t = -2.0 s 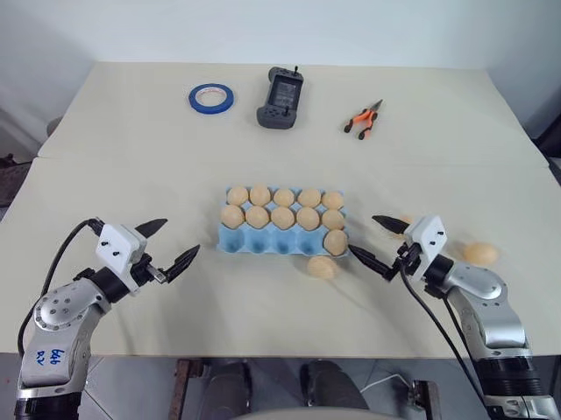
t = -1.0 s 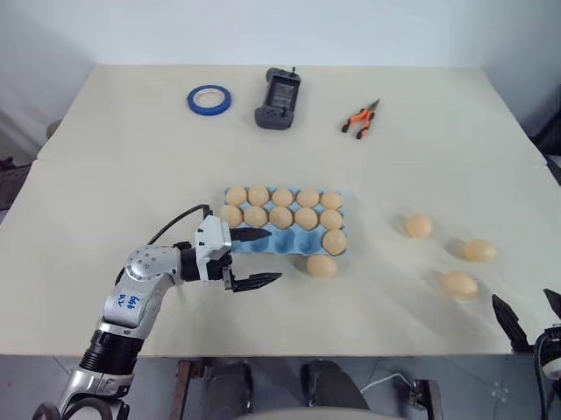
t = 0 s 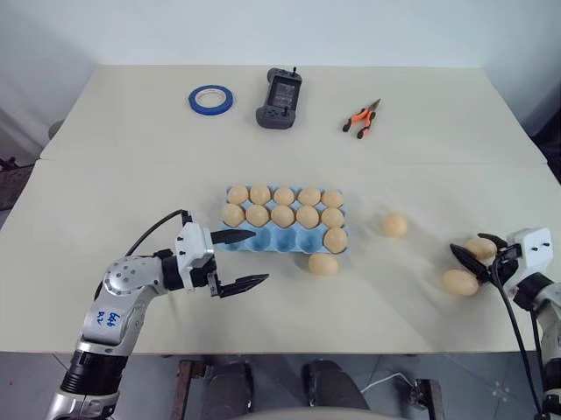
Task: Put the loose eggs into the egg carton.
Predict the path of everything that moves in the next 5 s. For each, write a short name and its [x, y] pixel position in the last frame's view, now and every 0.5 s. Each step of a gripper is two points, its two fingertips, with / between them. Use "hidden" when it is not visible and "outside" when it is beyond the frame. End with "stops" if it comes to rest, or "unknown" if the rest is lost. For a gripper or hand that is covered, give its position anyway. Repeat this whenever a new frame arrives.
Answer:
brown egg: [480, 248] [423, 213] [330, 223] [309, 237] [306, 237] [306, 235] [308, 235] [306, 235] [302, 235] hidden [306, 235]
brown egg: [460, 283] [454, 278] hidden hidden [457, 281] [441, 279] [419, 241] [409, 229] [409, 228] [279, 217] [279, 237]
brown egg: [394, 225] [373, 224] hidden [399, 227] [395, 223] [387, 220] [389, 221] [381, 220] stops
left gripper: [256, 234]/[269, 276] [235, 228]/[252, 269] [205, 231]/[228, 266] [204, 230]/[230, 263] [209, 226]/[231, 260] [214, 224]/[233, 260] [217, 225]/[237, 263] [215, 226]/[237, 265] [208, 221]/[231, 259] [174, 234]/[203, 261] [177, 228]/[208, 256]
right gripper: [478, 234]/[450, 244] [410, 198]/[394, 216] [317, 208]/[306, 231] [324, 211]/[306, 246] [446, 241]/[413, 263] [440, 246]/[407, 265] [408, 216]/[380, 236] [400, 214]/[377, 231] [398, 216]/[386, 231] [271, 205]/[259, 225] [295, 204]/[277, 243]

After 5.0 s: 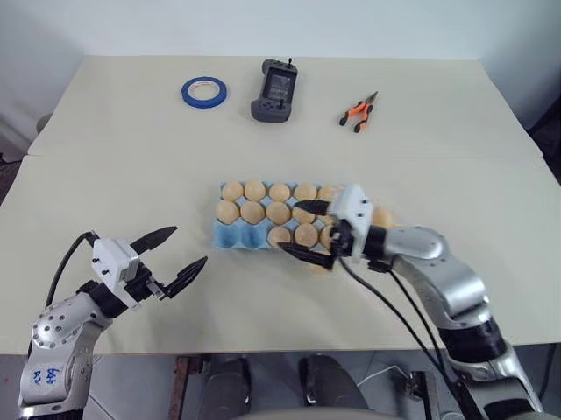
brown egg: [380, 219] [380, 219] [379, 218] [384, 220] [353, 200] [269, 214] [251, 224] [252, 230] stops
left gripper: [177, 228]/[208, 256] [224, 226]/[244, 262] [236, 225]/[252, 263] [227, 231]/[247, 267] [195, 225]/[222, 256] [174, 228]/[205, 254] [178, 230]/[207, 258] [192, 233]/[216, 264] [199, 233]/[221, 267] [202, 234]/[223, 270] [201, 244]/[222, 281]
right gripper: [295, 204]/[277, 243] [441, 217]/[403, 241] [451, 232]/[414, 253] [386, 197]/[359, 216] [341, 184]/[327, 201] [254, 203]/[244, 222] [287, 215]/[272, 243] [373, 230]/[351, 262] [407, 241]/[385, 274] [376, 245]/[360, 282] [326, 256]/[318, 295]

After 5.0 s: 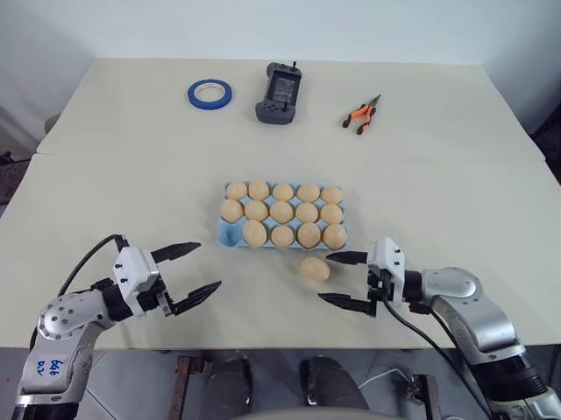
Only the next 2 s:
brown egg: [315, 270] [309, 271] [278, 228] [229, 213] [229, 234]
left gripper: [201, 244]/[222, 281] [196, 242]/[219, 279] [182, 245]/[209, 277] [173, 251]/[202, 279] [169, 250]/[200, 277]
right gripper: [326, 256]/[318, 295] [309, 257]/[299, 285] [280, 217]/[267, 244] [232, 199]/[219, 228] [269, 196]/[258, 240]

